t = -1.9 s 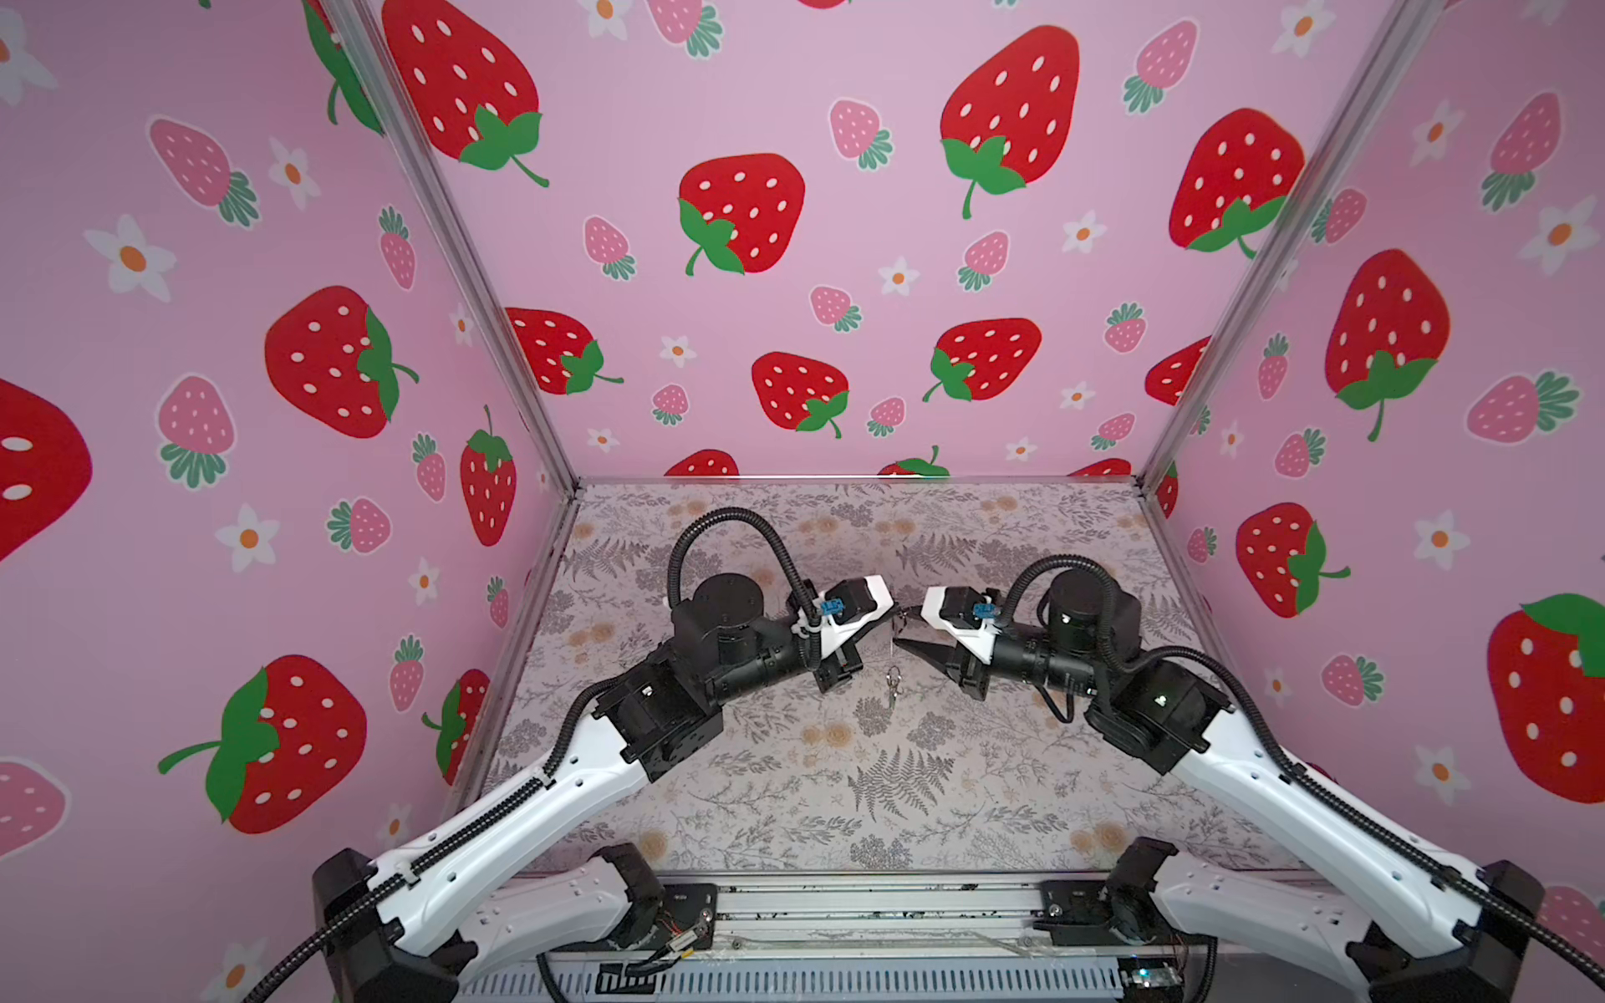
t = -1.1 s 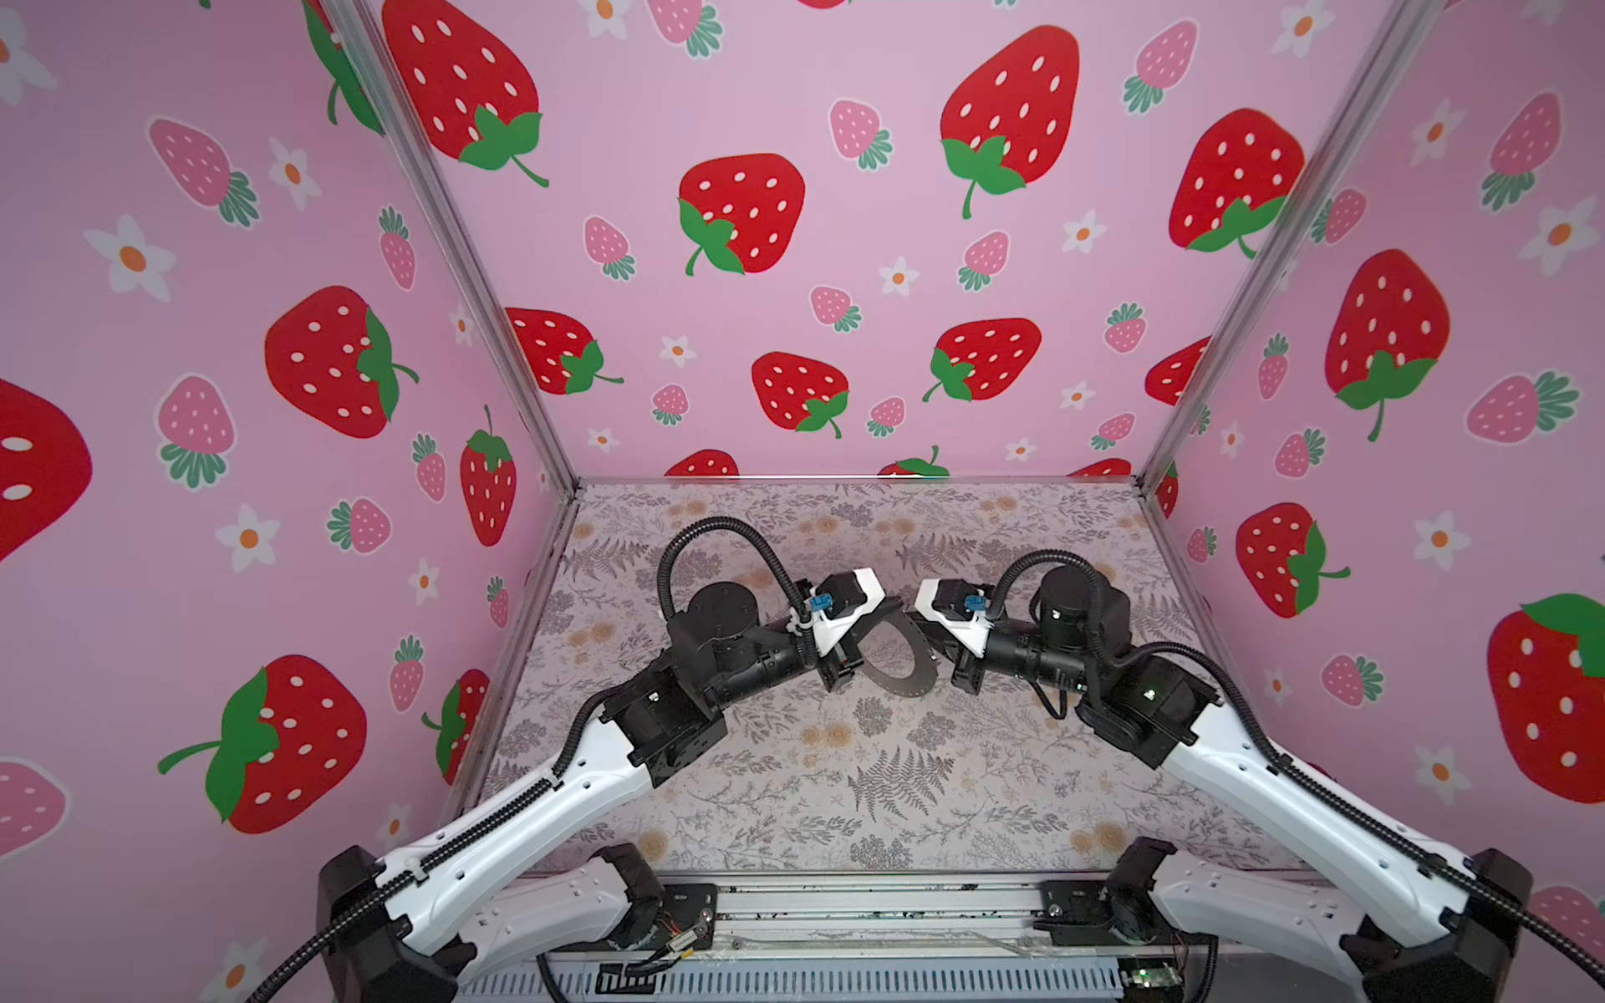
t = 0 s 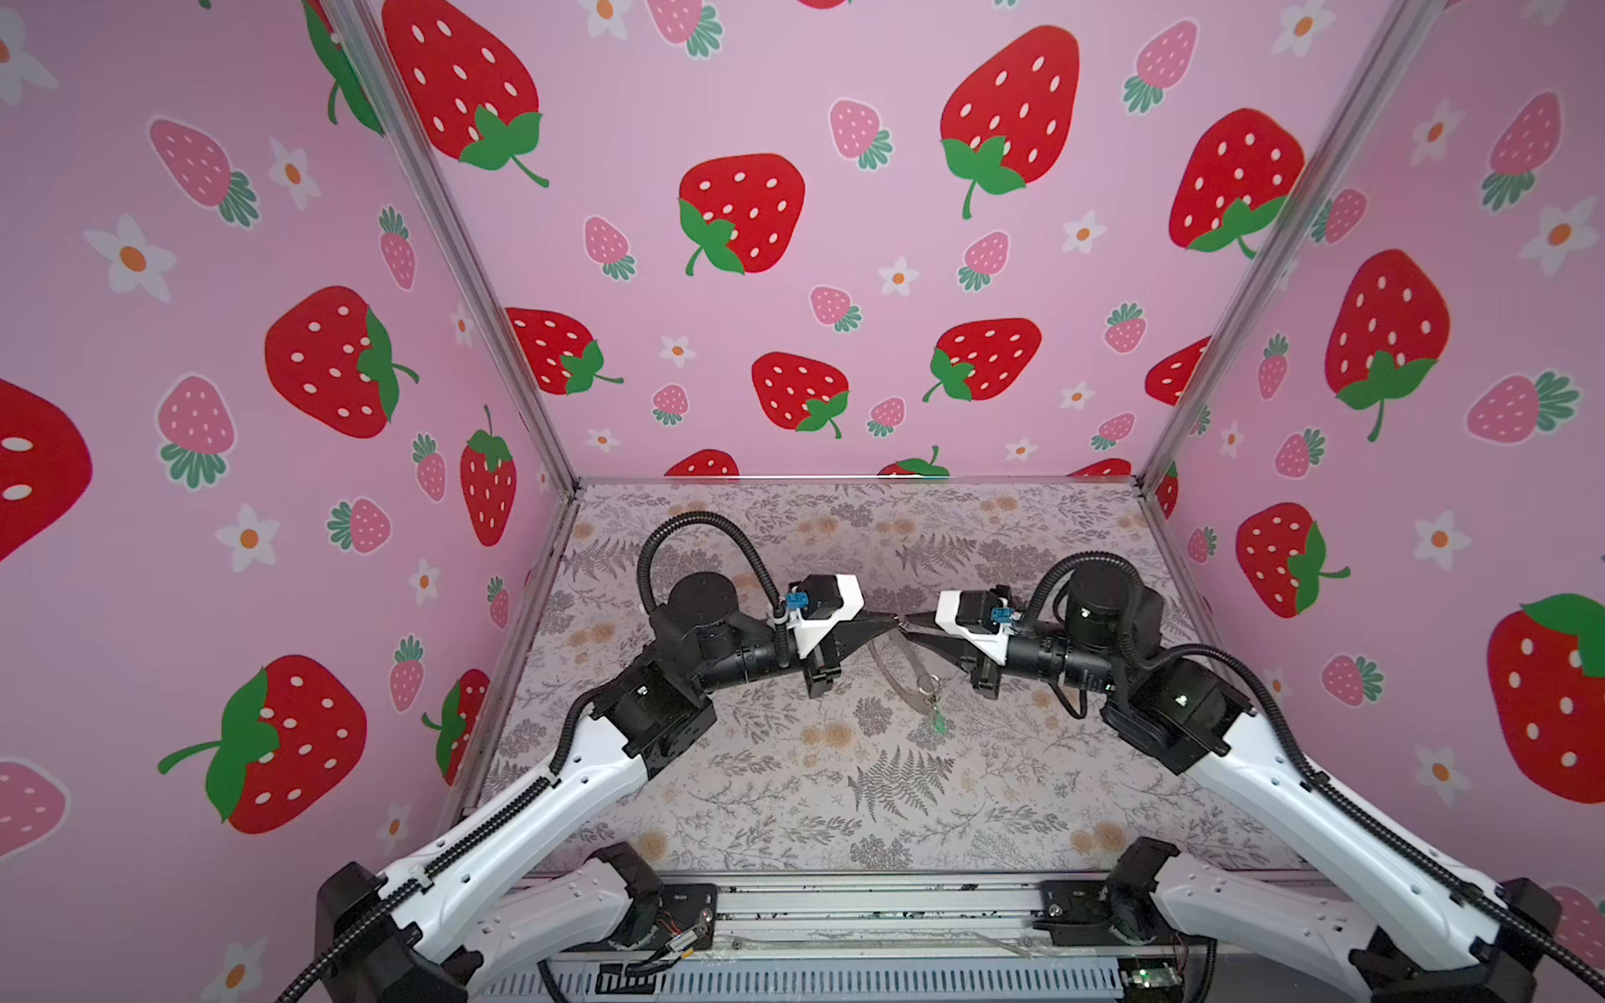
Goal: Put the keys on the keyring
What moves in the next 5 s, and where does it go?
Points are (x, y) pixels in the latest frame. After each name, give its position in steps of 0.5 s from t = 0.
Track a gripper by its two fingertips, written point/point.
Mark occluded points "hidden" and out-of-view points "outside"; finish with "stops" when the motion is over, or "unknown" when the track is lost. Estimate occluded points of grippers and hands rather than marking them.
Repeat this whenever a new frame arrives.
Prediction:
large flat metal keyring: (905, 664) (898, 667) (883, 662) (889, 677) (888, 674) (884, 664) (875, 666) (873, 665) (879, 661) (887, 655) (888, 648)
key with green tag: (935, 722) (898, 722) (868, 717) (899, 738) (893, 726) (880, 718) (862, 723) (858, 721) (864, 717) (879, 710) (884, 700)
robot's right gripper: (902, 631)/(905, 618) (901, 635)/(903, 626) (897, 638)/(898, 631) (898, 643)/(898, 642) (893, 635)/(893, 635) (898, 646)/(898, 646) (896, 649)/(896, 649) (897, 643)/(898, 643) (901, 638)/(901, 638) (900, 640)/(900, 639) (912, 645)/(922, 616)

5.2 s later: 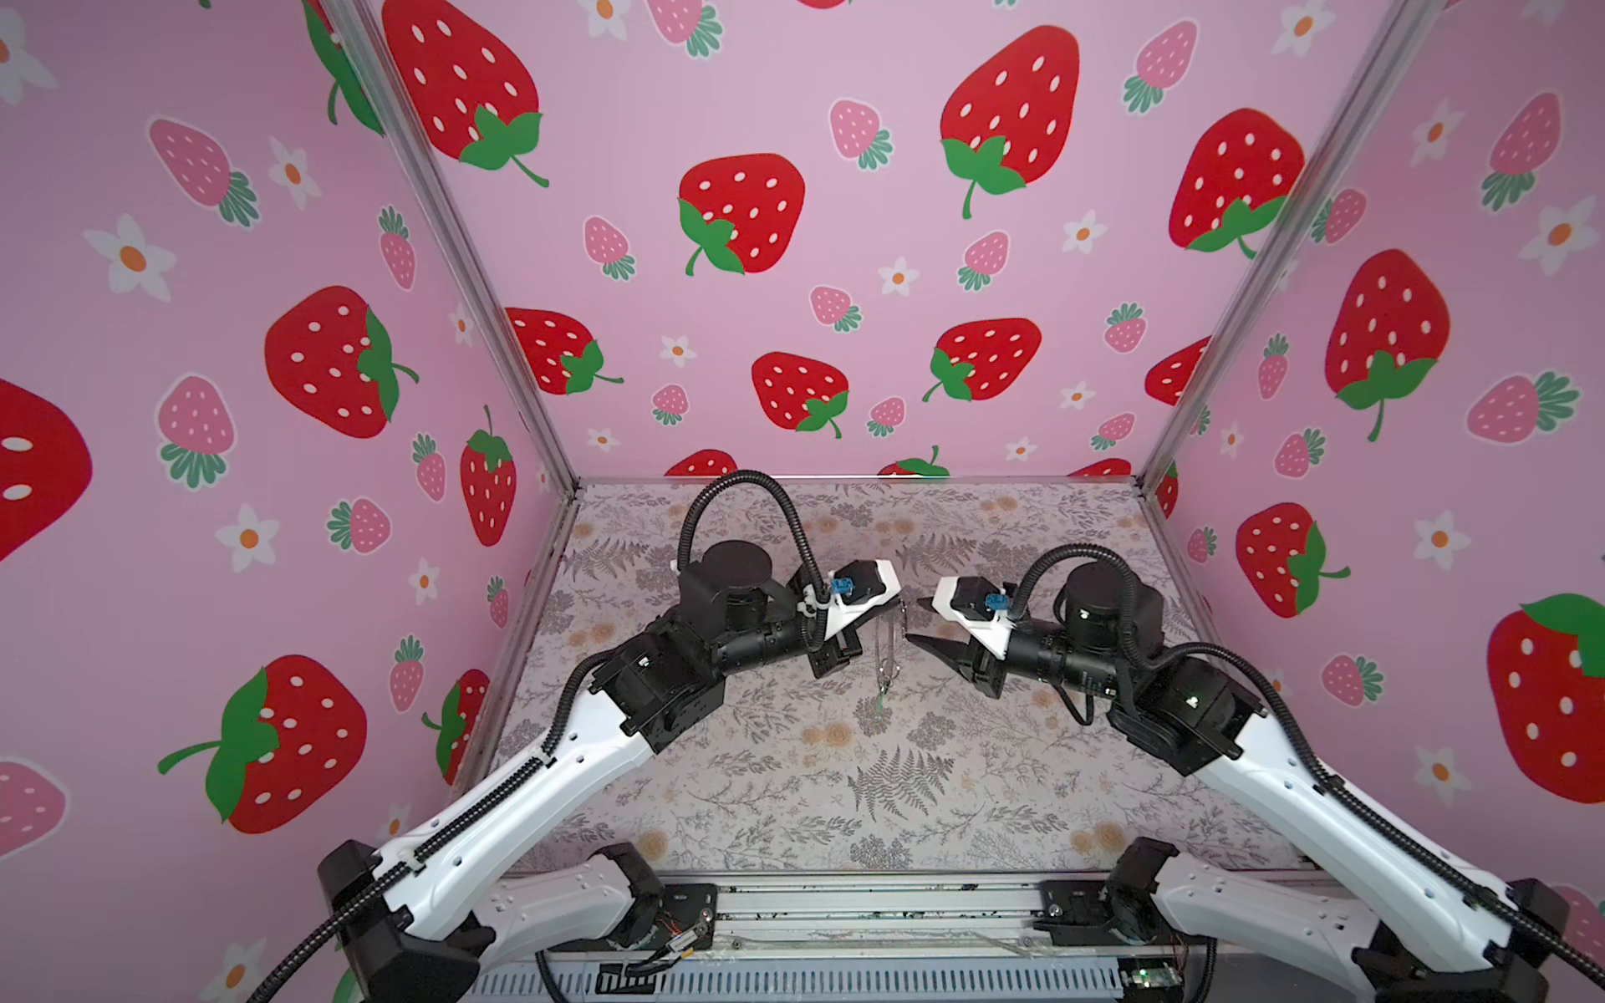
large flat metal keyring: (885, 644) (890, 617) (894, 619) (894, 628) (896, 637) (898, 646) (895, 653) (880, 655) (844, 656) (807, 657) (837, 674)
key with green tag: (883, 695) (868, 677) (892, 679) (917, 681) (922, 687) (929, 692) (932, 696) (916, 698) (874, 702) (831, 707) (836, 703)
robot's left gripper: (895, 599)/(896, 600) (900, 578)/(900, 578) (901, 568)/(901, 569) (903, 570)/(903, 570) (905, 579)/(905, 579) (905, 604)/(905, 604) (893, 609)/(893, 610) (887, 618)/(888, 618) (851, 599)/(865, 626) (732, 579)/(766, 604) (733, 609)/(768, 631)
robot's right gripper: (906, 633)/(917, 603) (900, 605)/(909, 586) (903, 588)/(907, 579) (902, 591)/(903, 590) (897, 599)/(897, 598) (910, 606)/(911, 604) (910, 617)/(910, 616) (910, 618)/(910, 617) (894, 615)/(894, 614) (839, 624)/(839, 623) (884, 654)/(884, 653)

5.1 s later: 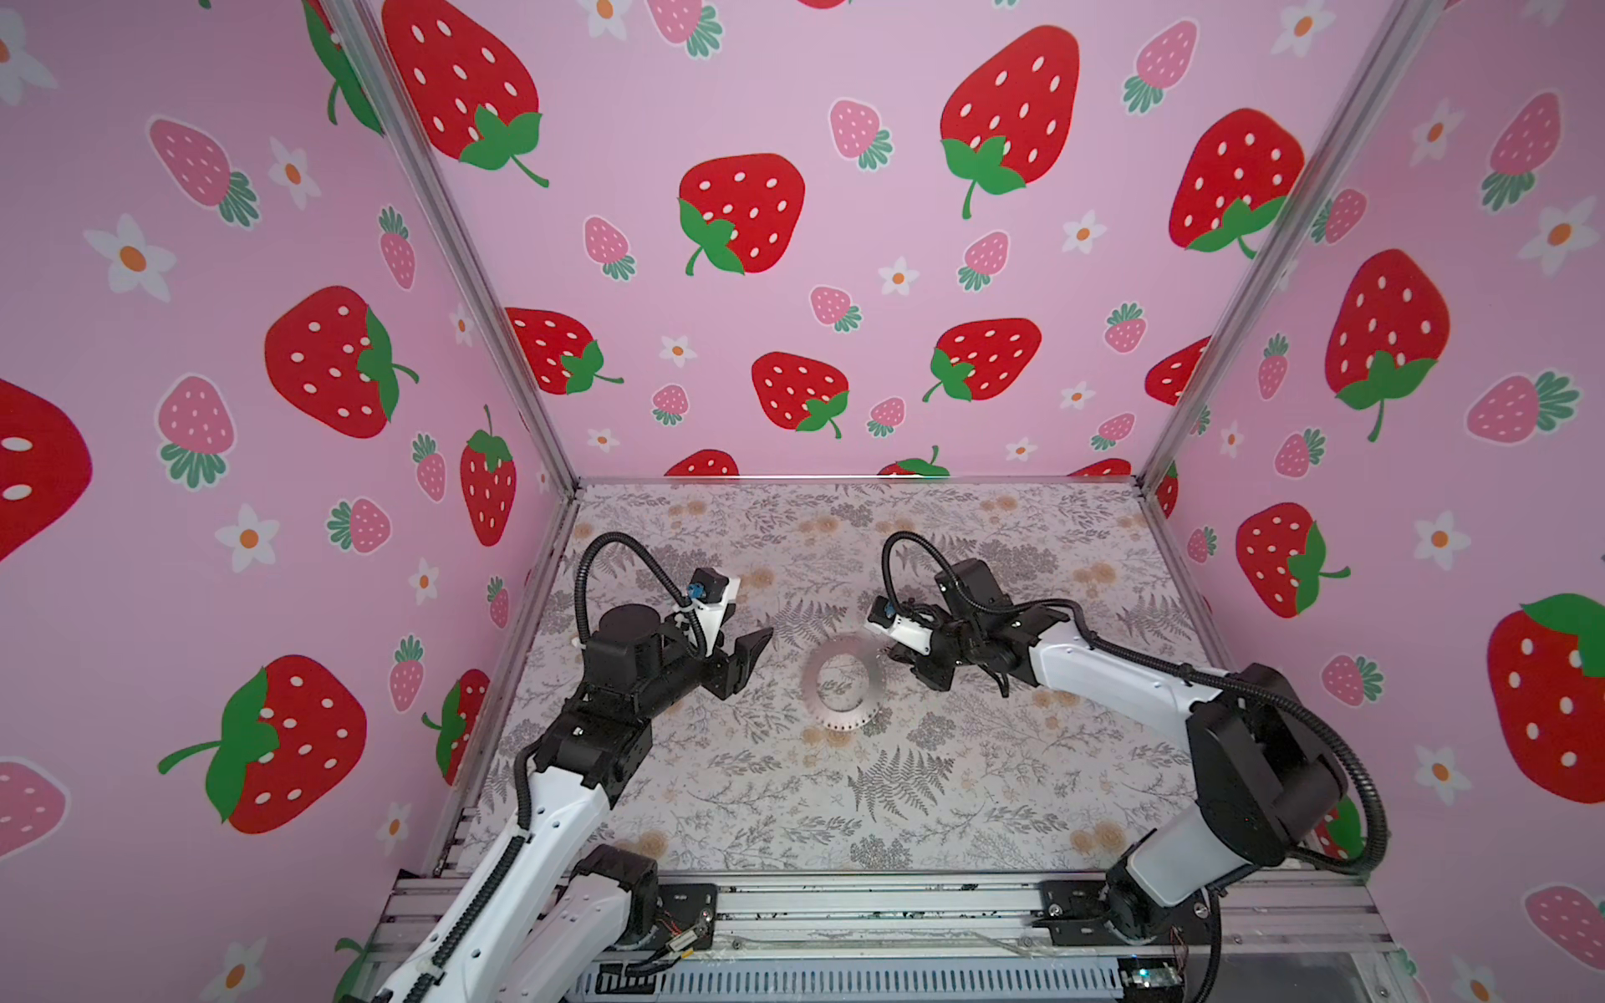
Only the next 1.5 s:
robot's left gripper: (735, 609)/(769, 630) (753, 611)/(784, 631) (748, 606)/(782, 627) (647, 627)/(698, 630)
robot's right gripper: (891, 653)/(892, 653) (925, 670)/(925, 669) (930, 682)/(942, 646) (1018, 620)/(1074, 595)

